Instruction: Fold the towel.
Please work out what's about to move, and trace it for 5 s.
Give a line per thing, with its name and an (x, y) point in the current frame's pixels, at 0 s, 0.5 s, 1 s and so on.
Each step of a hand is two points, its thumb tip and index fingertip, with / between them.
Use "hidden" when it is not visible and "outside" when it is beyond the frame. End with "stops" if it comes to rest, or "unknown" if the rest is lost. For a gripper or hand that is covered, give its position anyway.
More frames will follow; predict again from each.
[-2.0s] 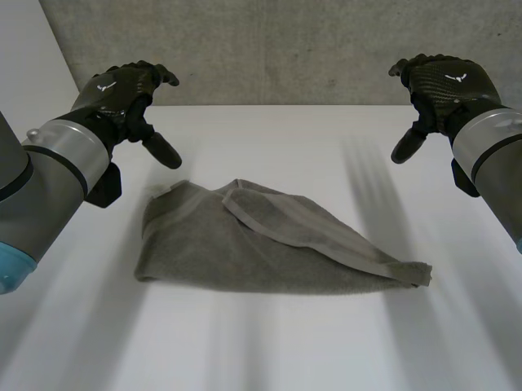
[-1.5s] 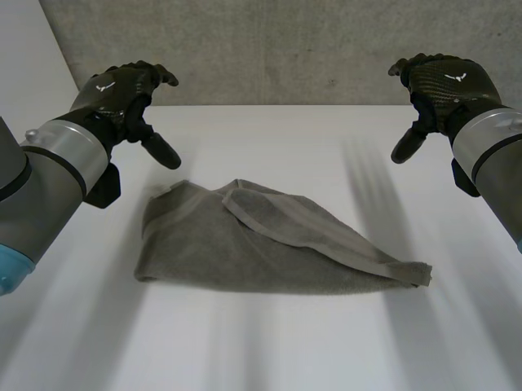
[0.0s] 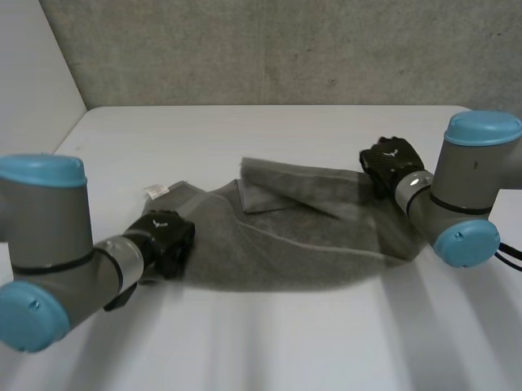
left robot hand: (175, 272)/(189, 249) (185, 258)/(202, 232) (220, 226)/(240, 196) (207, 229)/(230, 195) (194, 231)/(221, 194) (190, 216)/(209, 194) (170, 243)/(185, 226) (164, 250)/(181, 231) (164, 249)/(182, 228) (183, 246)/(201, 219) (171, 231)/(183, 209)
right robot hand: (379, 195)/(365, 171) (391, 230)/(368, 168) (370, 285)/(331, 217) (369, 286)/(331, 221) (369, 288)/(331, 225) (376, 282)/(340, 219) (395, 294)/(355, 232) (400, 276)/(367, 229) (401, 249)/(378, 221) (398, 259)/(374, 231) (412, 262)/(387, 236)

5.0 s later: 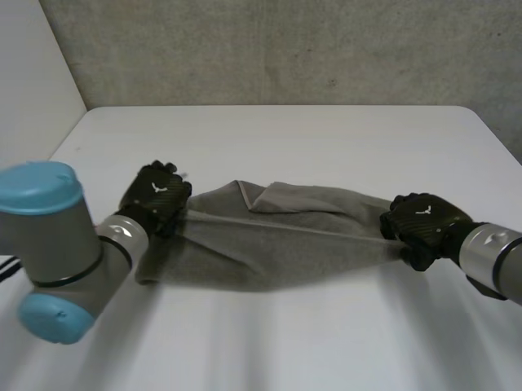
gray towel: (279, 233) (276, 122) (274, 60) (280, 195) (290, 228) (298, 223) stops
left robot hand: (171, 231)/(183, 209) (139, 122)/(149, 104) (122, 73)/(132, 55) (169, 261)/(183, 231) (156, 231)/(172, 202) (174, 202)/(188, 182) (178, 188)/(195, 158) (169, 176)/(198, 117) (160, 201)/(185, 142) (143, 239)/(153, 178) (134, 240)/(139, 197)
right robot hand: (412, 262)/(387, 236) (432, 123)/(417, 105) (445, 51)/(433, 37) (424, 246)/(398, 220) (439, 221)/(414, 204) (411, 191)/(394, 171) (409, 189)/(390, 159) (427, 174)/(397, 113) (425, 206)/(394, 149) (449, 257)/(418, 208) (457, 258)/(430, 223)

